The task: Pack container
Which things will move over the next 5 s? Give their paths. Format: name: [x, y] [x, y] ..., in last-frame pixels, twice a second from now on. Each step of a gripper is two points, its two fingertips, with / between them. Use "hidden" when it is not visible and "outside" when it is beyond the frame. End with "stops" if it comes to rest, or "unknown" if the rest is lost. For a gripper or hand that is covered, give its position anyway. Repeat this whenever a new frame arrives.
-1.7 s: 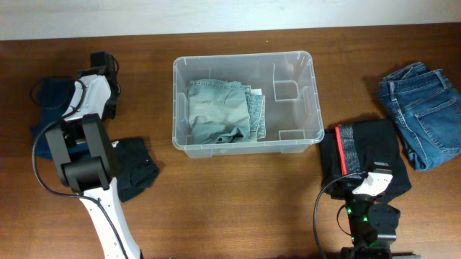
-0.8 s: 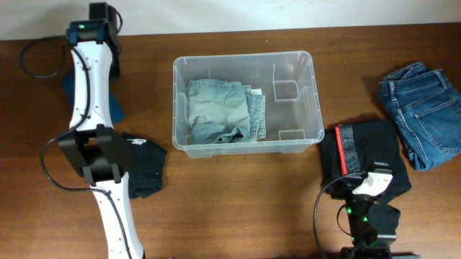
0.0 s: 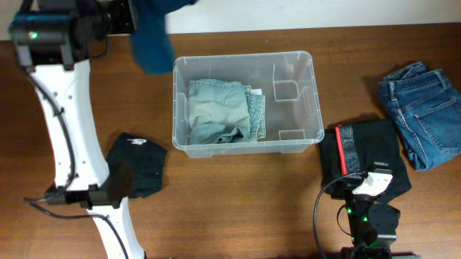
dark teal folded garment: [157, 25] [236, 34] [284, 46] [276, 54] [272, 55] [293, 54] [301, 58] [295, 66] [285, 74] [294, 69] [294, 72]
robot's left gripper: [135, 10]/[143, 10] [216, 21]/[222, 20] [265, 34]/[271, 31] [261, 42]/[266, 38] [263, 45]/[268, 41] [294, 52]/[300, 49] [300, 57]/[305, 54] [294, 63]/[299, 60] [290, 61]/[295, 58] [302, 57]/[307, 54] [293, 67]/[298, 65]

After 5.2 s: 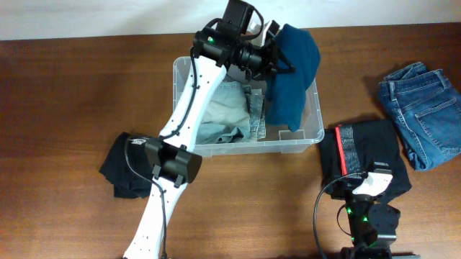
dark teal folded garment: [292, 76] [243, 67] [241, 80] [239, 94] [244, 98] [257, 100] [264, 101] [267, 101] stops
robot's left gripper: [290, 70]/[294, 68] [237, 62]/[243, 59] [214, 56]/[222, 55] [234, 79]/[241, 79] [240, 84]/[247, 84] [268, 89]/[275, 89] [281, 105]/[288, 105] [285, 106]/[313, 106] [264, 98]/[264, 98] [258, 112]/[258, 112] [274, 119]/[274, 119]

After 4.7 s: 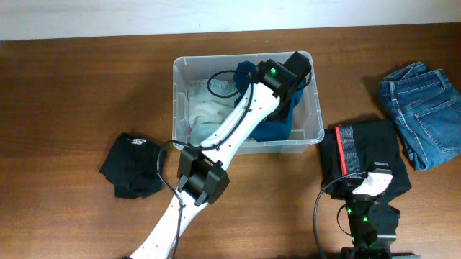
robot's left gripper: [265, 113]/[265, 113] [277, 120]/[277, 120] [281, 128]/[281, 128] [288, 124]/[288, 124] [294, 99]/[294, 99] [294, 90]/[294, 90] [283, 84]/[283, 84] [276, 75]/[276, 75] [249, 102]/[249, 102] [265, 134]/[265, 134] [274, 137]/[274, 137]

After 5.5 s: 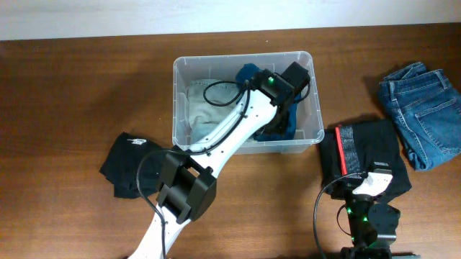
robot's left gripper: [264, 127]/[265, 128] [272, 115]/[295, 120] [290, 126]/[306, 131] [281, 126]/[296, 131] [288, 127]/[288, 127] [302, 117]/[302, 117] [293, 116]/[307, 119] [271, 111]/[271, 111] [269, 121]/[269, 121] [165, 52]/[182, 48] [105, 94]/[121, 88]

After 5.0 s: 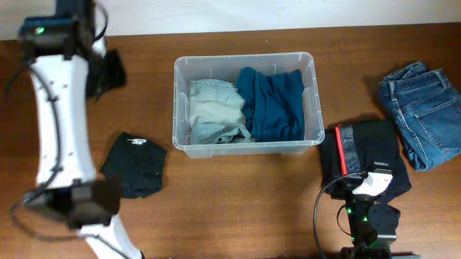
black garment with white logo: [134, 165] [134, 165] [134, 165] [134, 165] [135, 166] [135, 163] [131, 145] [145, 126] [186, 103] [210, 93] [210, 97]
robot's left gripper: [105, 94]/[121, 88] [105, 157]/[127, 148] [117, 156]/[145, 151] [124, 145]/[153, 146] [124, 158]/[155, 162] [129, 159]/[151, 162] [136, 161]/[139, 162] [130, 96]/[135, 95] [194, 80]/[199, 80] [212, 81]/[217, 82] [210, 92]/[216, 93]

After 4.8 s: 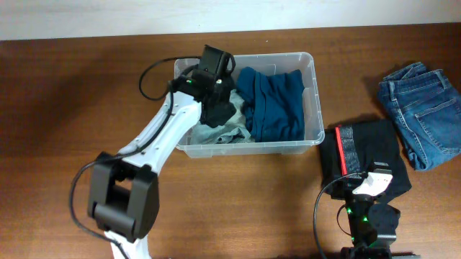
robot's left gripper: [211, 87]/[216, 88] [197, 87]/[229, 93] [205, 72]/[219, 75] [216, 93]/[216, 93] [217, 100]/[217, 100] [113, 34]/[125, 31] [14, 87]/[55, 62] stops
robot's right gripper: [331, 155]/[367, 157] [331, 155]/[367, 157] [331, 155]/[367, 157] [331, 155]/[367, 157] [331, 155]/[367, 157] [331, 155]/[367, 157] [331, 155]/[367, 157] [331, 155]/[367, 157] [331, 155]/[367, 157] [326, 163]/[360, 165] [340, 166]/[381, 172]

